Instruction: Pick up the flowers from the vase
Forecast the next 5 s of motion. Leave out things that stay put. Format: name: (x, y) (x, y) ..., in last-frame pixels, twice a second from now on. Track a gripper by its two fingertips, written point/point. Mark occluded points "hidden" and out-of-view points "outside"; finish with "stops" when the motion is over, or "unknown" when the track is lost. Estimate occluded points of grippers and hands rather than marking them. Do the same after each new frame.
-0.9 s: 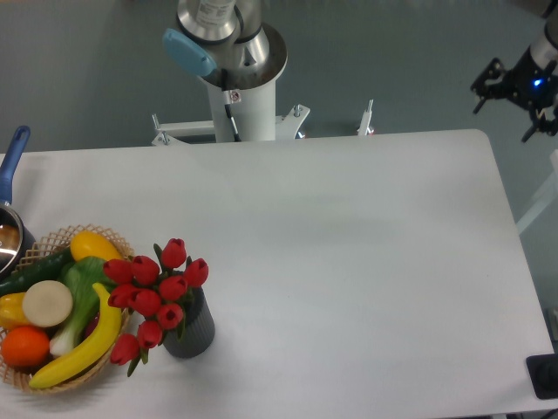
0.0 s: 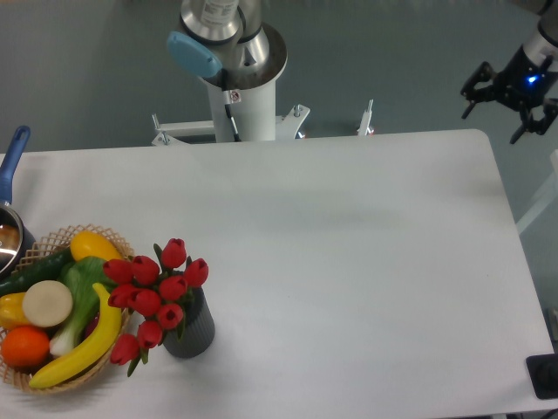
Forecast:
red tulip bouquet: (157, 301) (157, 301) (157, 301) (157, 301) (157, 301) (157, 301) (156, 301) (151, 299) (150, 299) (163, 296) (180, 271)
gripper: (508, 142)/(464, 119) (469, 184)/(418, 168) (376, 208)/(326, 184) (307, 231)/(262, 199) (240, 290)/(202, 247) (208, 302)/(175, 256) (184, 315)/(154, 267) (165, 305)/(153, 285) (166, 303)/(159, 293) (174, 301)/(166, 290) (188, 278)/(178, 267)

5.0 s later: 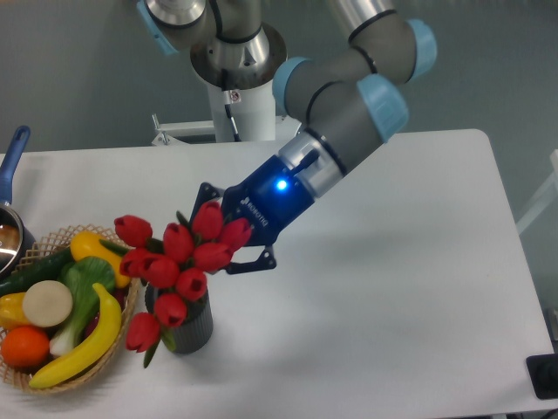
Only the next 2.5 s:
red tulip bouquet: (180, 271) (233, 251) (308, 249) (370, 252) (406, 250) (438, 247)
gripper: (188, 278)/(178, 267) (230, 256)/(218, 243) (306, 250)/(296, 241) (388, 279)/(378, 273) (450, 256)/(435, 252) (454, 234)/(436, 229)

